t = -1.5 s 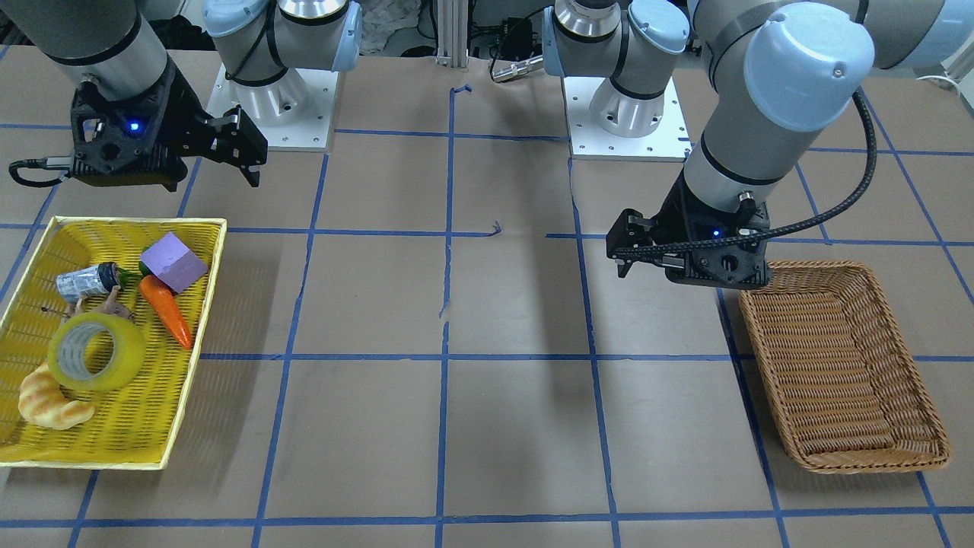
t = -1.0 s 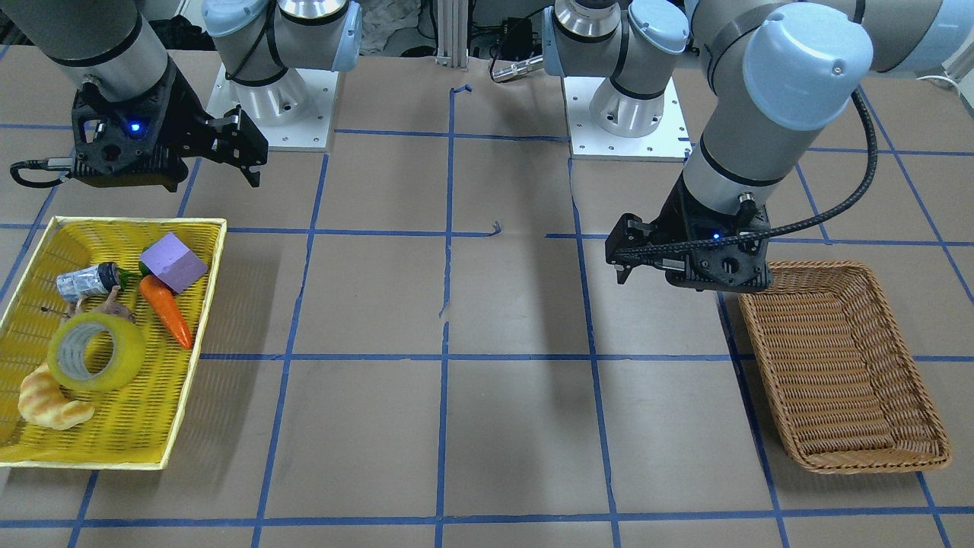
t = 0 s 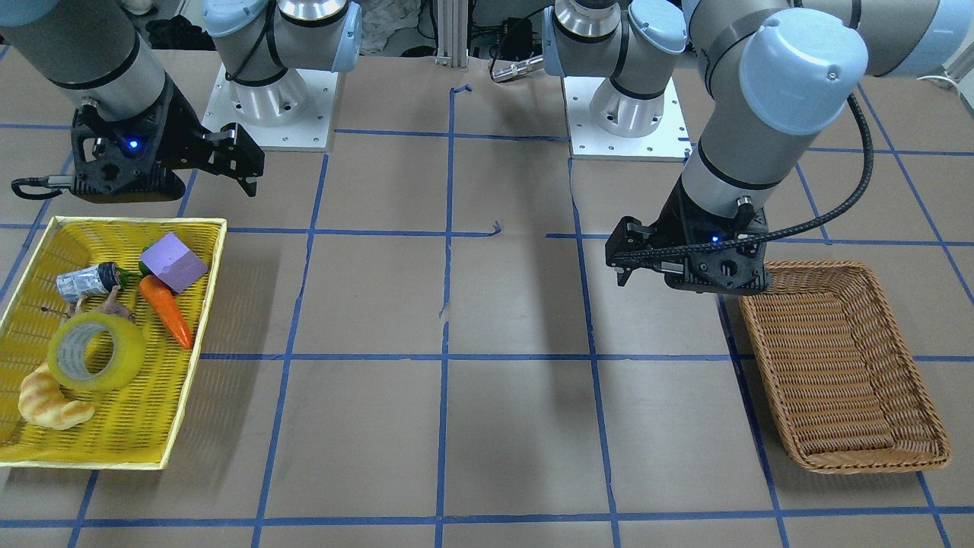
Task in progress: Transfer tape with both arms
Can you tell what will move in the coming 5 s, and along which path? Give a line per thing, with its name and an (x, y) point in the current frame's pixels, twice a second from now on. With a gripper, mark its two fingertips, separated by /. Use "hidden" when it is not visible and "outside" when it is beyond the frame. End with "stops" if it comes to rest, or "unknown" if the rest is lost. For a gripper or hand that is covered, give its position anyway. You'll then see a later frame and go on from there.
yellow tape roll: (96, 352) (96, 352) (96, 352) (96, 352) (96, 352) (149, 345) (207, 337) (344, 319) (477, 301) (482, 297) (484, 295)
robot's left gripper: (693, 287)/(623, 282) (693, 288)/(623, 283) (694, 287)/(623, 281) (693, 287)/(622, 281) (690, 288)/(620, 282) (689, 288)/(619, 283) (688, 288)/(618, 282) (688, 290)/(618, 284) (687, 291)/(617, 285) (686, 292)/(616, 286) (664, 290)/(596, 282)
robot's right gripper: (248, 192)/(174, 194) (155, 250)/(82, 243) (128, 317)/(55, 323) (142, 332)/(79, 344) (138, 336)/(109, 341) (102, 337)/(86, 339) (217, 330)/(201, 330) (420, 315)/(405, 313) (514, 303)/(502, 301) (517, 300)/(487, 291) (426, 306)/(367, 295)

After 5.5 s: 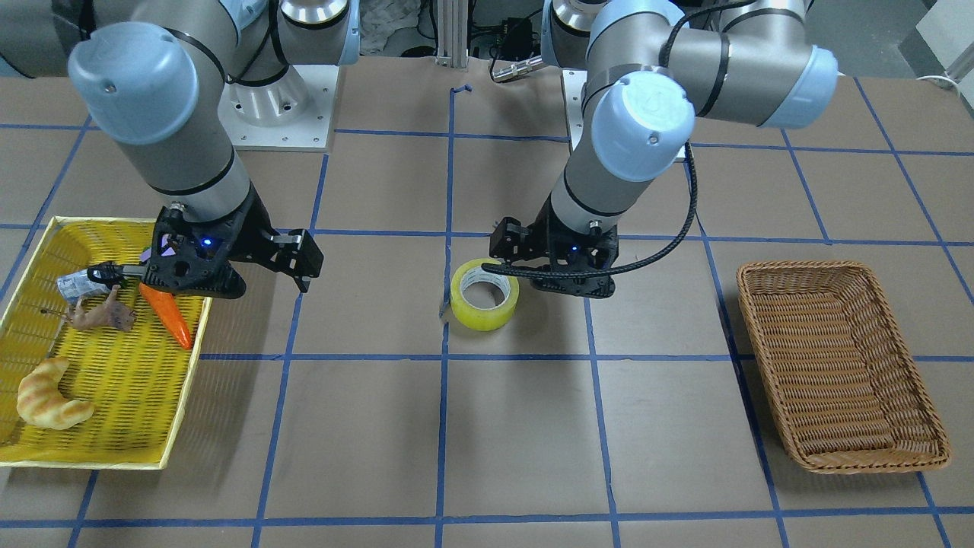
yellow tape roll: (484, 295) (485, 294) (487, 293) (485, 293) (483, 293) (480, 294) (502, 301) (533, 311) (651, 303) (786, 296) (841, 319)
robot's left gripper: (571, 277)/(510, 268) (543, 303)/(489, 296) (530, 318)/(486, 312) (515, 313)/(490, 312) (524, 305)/(478, 305) (525, 290)/(484, 290) (515, 296)/(499, 296) (546, 308)/(535, 308) (687, 311)/(675, 311) (827, 292)/(815, 290) (879, 323)/(866, 320)
robot's right gripper: (306, 287)/(238, 281) (294, 267)/(225, 261) stops

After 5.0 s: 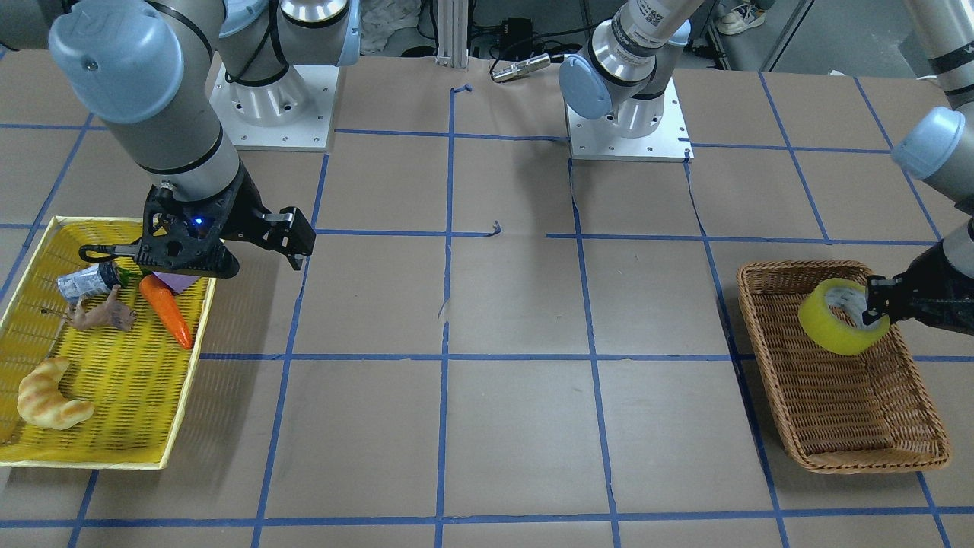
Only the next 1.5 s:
yellow tape roll: (842, 317) (833, 344) (825, 353) (825, 353)
robot's left gripper: (878, 320)/(865, 317) (867, 348)/(852, 345) (874, 348)/(824, 339) (814, 307)/(757, 302)
robot's right gripper: (297, 264)/(228, 258) (297, 264)/(227, 258) (282, 253)/(210, 245) (275, 225)/(202, 217)

